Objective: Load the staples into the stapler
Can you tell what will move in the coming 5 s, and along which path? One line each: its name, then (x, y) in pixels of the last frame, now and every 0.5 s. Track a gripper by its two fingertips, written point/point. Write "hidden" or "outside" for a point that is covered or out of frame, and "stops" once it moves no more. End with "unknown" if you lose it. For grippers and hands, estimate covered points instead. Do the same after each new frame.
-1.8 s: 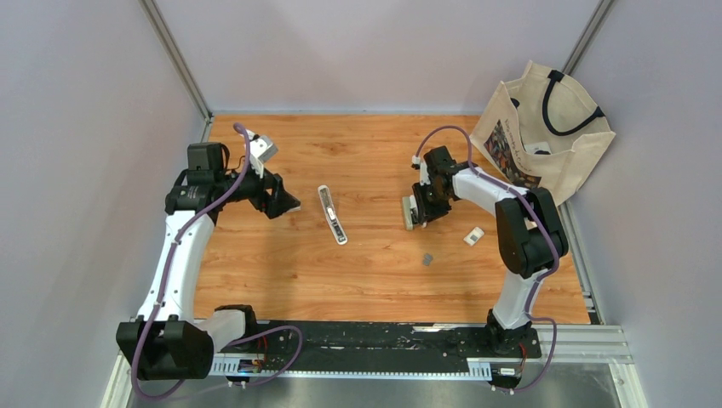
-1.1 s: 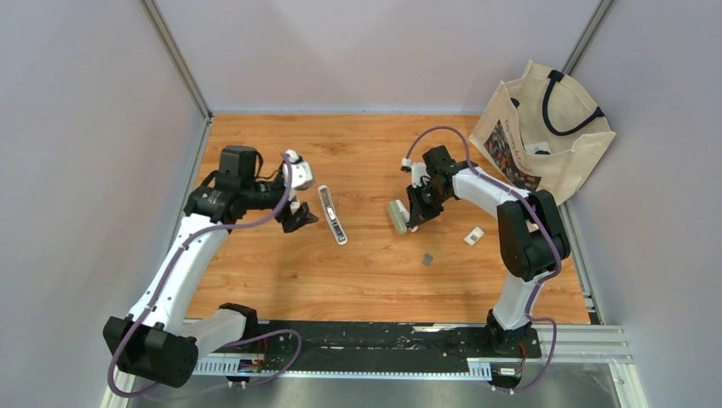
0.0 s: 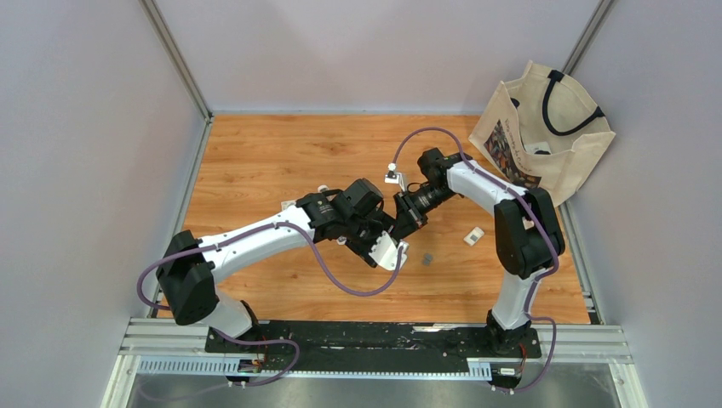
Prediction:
robot's left gripper: (388, 225)/(375, 246) (388, 232)/(380, 246) (388, 236)/(382, 246) (382, 244)/(377, 253) (387, 219)/(386, 230) (396, 222)/(396, 232) (401, 221)/(400, 231) stops
robot's right gripper: (393, 241)/(393, 241) (392, 243)/(392, 243) (392, 244)/(392, 243) (399, 231)/(401, 231) (413, 224)/(418, 212) (406, 221)/(411, 202) (403, 232)/(405, 209) (398, 237)/(400, 214) (400, 239)/(401, 218) (399, 239)/(401, 221) (398, 236)/(398, 226)

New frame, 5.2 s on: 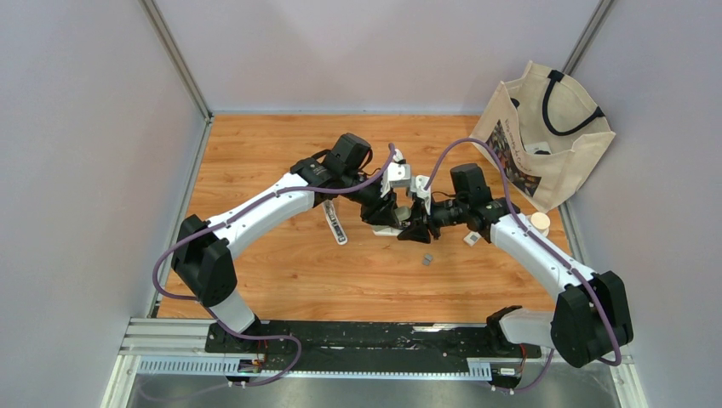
green and white stapler: (394, 223) (391, 210) (388, 199) (384, 194) (383, 194) (384, 198) (384, 198) (380, 193) (372, 185) stops
robot's left gripper: (400, 217)/(400, 226) (392, 196)/(393, 205) (378, 175)/(379, 183) (372, 169)/(374, 177) (375, 173)/(377, 181) (375, 168)/(379, 184) (369, 159)/(376, 179) (290, 133)/(311, 148) (215, 199)/(243, 201) stops
robot's right gripper: (397, 236)/(398, 227) (397, 224)/(398, 216) (400, 212)/(401, 203) (399, 208)/(401, 200) (400, 211)/(401, 203) (399, 219)/(401, 211) (400, 219)/(402, 211) (393, 214)/(397, 207) (384, 197)/(391, 192) (376, 198)/(383, 194) (374, 202)/(382, 198)

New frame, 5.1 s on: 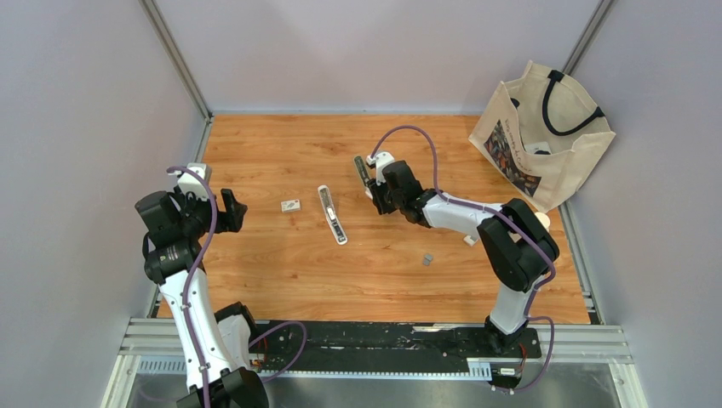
green and white stapler: (367, 184) (366, 190) (368, 194) (370, 197) stops
robot's right gripper: (376, 201)/(383, 197) (375, 208)/(382, 204) (375, 212)/(382, 208) (375, 217)/(383, 213) (375, 218)/(383, 213) (373, 221)/(384, 213) (398, 219)/(411, 206) (423, 239)/(435, 227) (422, 251)/(432, 240) (421, 255)/(430, 245) (422, 255)/(429, 246)

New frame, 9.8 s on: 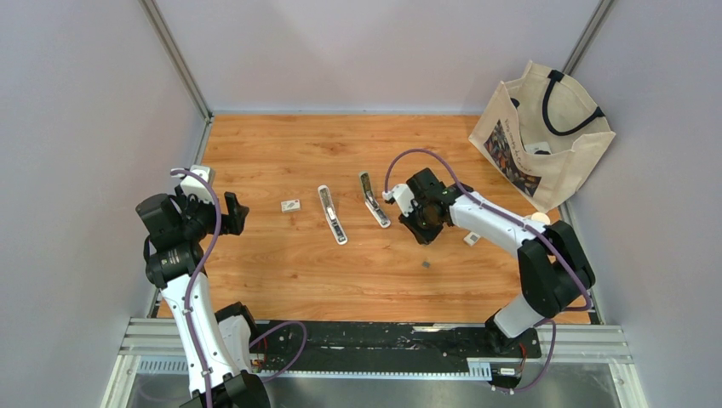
robot's right gripper: (420, 241)/(421, 239) (386, 202)/(388, 201) (378, 205)/(380, 204) stops

